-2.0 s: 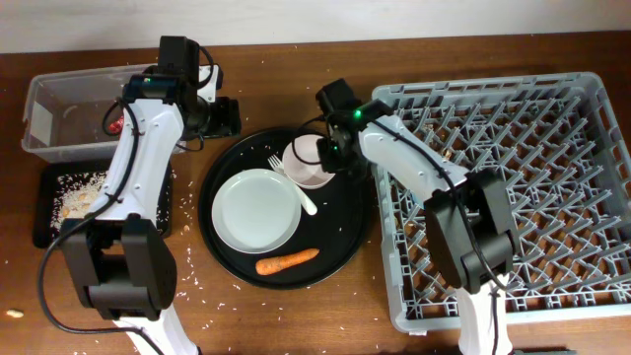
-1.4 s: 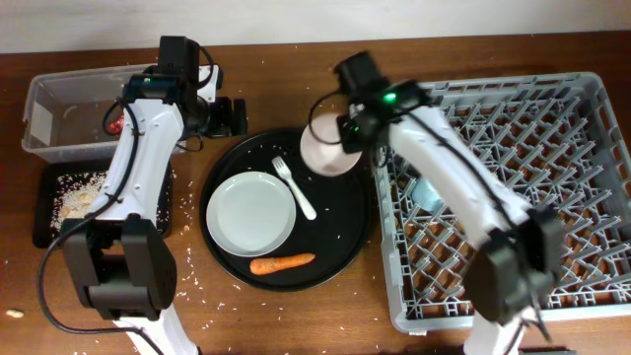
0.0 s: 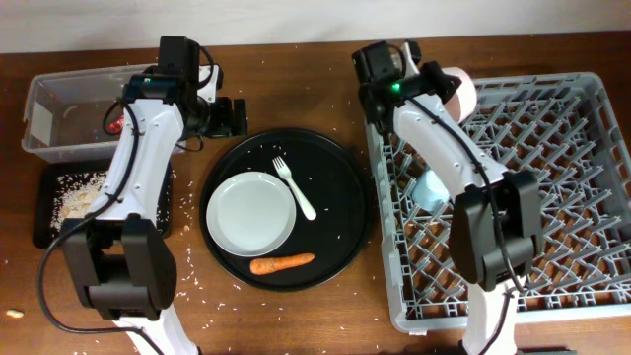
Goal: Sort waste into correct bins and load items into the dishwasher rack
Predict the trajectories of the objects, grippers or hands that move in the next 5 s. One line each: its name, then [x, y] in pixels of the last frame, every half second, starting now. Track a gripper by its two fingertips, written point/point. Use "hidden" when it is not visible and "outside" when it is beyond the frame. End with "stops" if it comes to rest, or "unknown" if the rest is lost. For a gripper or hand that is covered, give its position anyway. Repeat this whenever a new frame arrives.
pink bowl: [457, 95] [435, 120] hidden hidden [434, 122] stops
pale grey plate: [251, 214] [251, 214] [251, 214] [251, 214] [251, 214] [248, 214] [262, 200] [322, 165] [487, 109] [502, 137] [487, 141]
robot's left gripper: [201, 129]/[246, 125] [201, 129]/[246, 125] [201, 129]/[246, 125] [205, 133]/[248, 129] [183, 129]/[217, 117] [168, 128]/[213, 111] stops
robot's right gripper: [456, 84]/[457, 83] [419, 114]/[445, 81] [348, 140]/[390, 112] [314, 146]/[354, 141] [293, 180]/[317, 179] [287, 209]/[300, 211] [287, 214]/[287, 214] [358, 144]/[358, 144] [561, 74]/[562, 74] [548, 111]/[548, 111] [504, 115]/[536, 110]

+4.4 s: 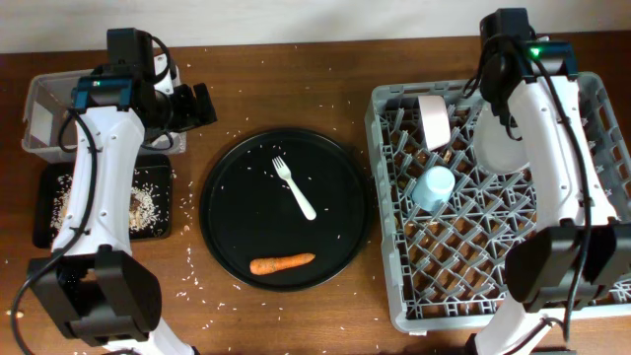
pale grey plate: [505, 136] [490, 140] [475, 144] [459, 148] [459, 148] [459, 148] [459, 148] hidden hidden hidden hidden
white plastic fork: [295, 188] [295, 188] [295, 188] [295, 188] [300, 187] [305, 186] [315, 180] [345, 160] [376, 139] [401, 153] [401, 178]
orange carrot: [282, 263] [282, 263] [282, 263] [282, 263] [281, 264] [279, 265] [277, 266] [273, 266] [269, 265] stops
robot's left gripper: [167, 127]/[213, 111] [167, 128]/[213, 111] [167, 128]/[213, 111] [167, 128]/[213, 111] [167, 127]/[213, 111] [164, 127]/[209, 111] [137, 135]/[179, 109] stops
robot's right gripper: [554, 110]/[554, 110] [518, 113]/[529, 111] [439, 79]/[489, 86] [342, 111]/[388, 99] [286, 167]/[313, 149] [290, 188]/[308, 172] [307, 183]/[307, 182] [317, 163]/[318, 163] [358, 122]/[358, 122] [413, 130]/[414, 130] [385, 158]/[406, 154]

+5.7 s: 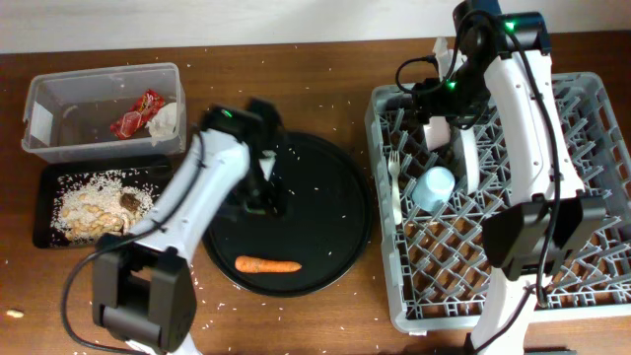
pale grey plate: [468, 148] [478, 147] [488, 146] stops
orange carrot: [267, 265] [267, 265] [267, 265] [264, 273] [261, 279] hidden [231, 208] [231, 208] [230, 202] [216, 176] [170, 153]
round black tray: [286, 214] [286, 214] [286, 214] [284, 215] [281, 209] [275, 178] [271, 173] stops
robot's left gripper: [236, 218]/[276, 220] [262, 249]/[293, 264] [257, 256]/[290, 266] [273, 270]/[301, 282] [253, 270]/[289, 288] [242, 221]/[272, 240] [249, 184]/[265, 193] [195, 173]/[234, 193] [212, 202]/[236, 217] [218, 204]/[226, 208] [172, 151]/[183, 151]
robot's right gripper: [411, 122]/[447, 122] [407, 123]/[447, 122] [406, 124]/[447, 124] [395, 129]/[444, 123] stops

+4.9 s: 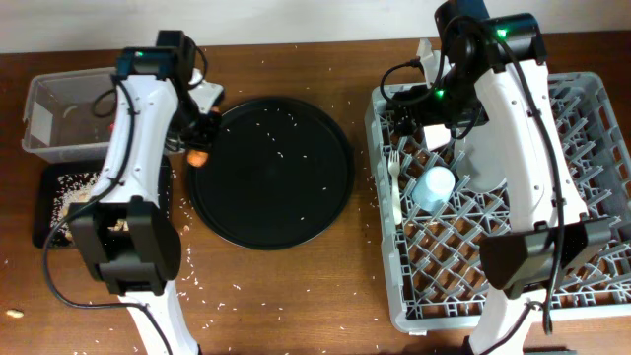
orange carrot: [199, 149] [108, 168] [96, 191] [116, 201] stops
robot's left gripper: [198, 148]/[209, 150] [89, 175]/[100, 169] [110, 214]/[113, 204] [117, 211]/[125, 178] [87, 196]/[99, 145] [87, 196]/[99, 145] [89, 196]/[100, 144] [89, 196]/[100, 144] [89, 196]/[100, 144] [89, 196]/[100, 144] [86, 184]/[110, 131]
robot's right gripper: [397, 131]/[446, 124] [397, 131]/[446, 124] [397, 131]/[446, 124] [397, 131]/[446, 124] [428, 137]/[488, 126] [436, 142]/[498, 129] [441, 163]/[500, 149] [429, 215]/[481, 204] [428, 220]/[480, 210] stops

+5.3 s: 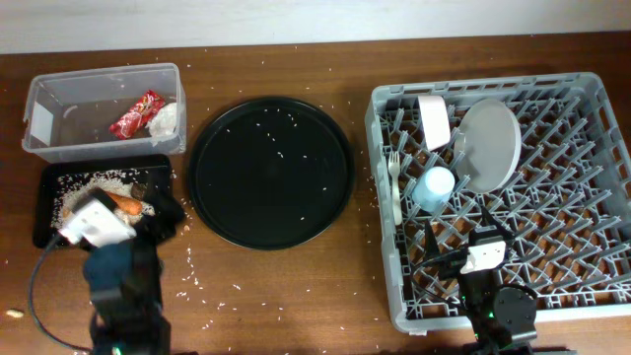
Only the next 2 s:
robot's left gripper: [108, 205]/[154, 177] [133, 229]/[189, 222] [139, 229]/[195, 226] stops

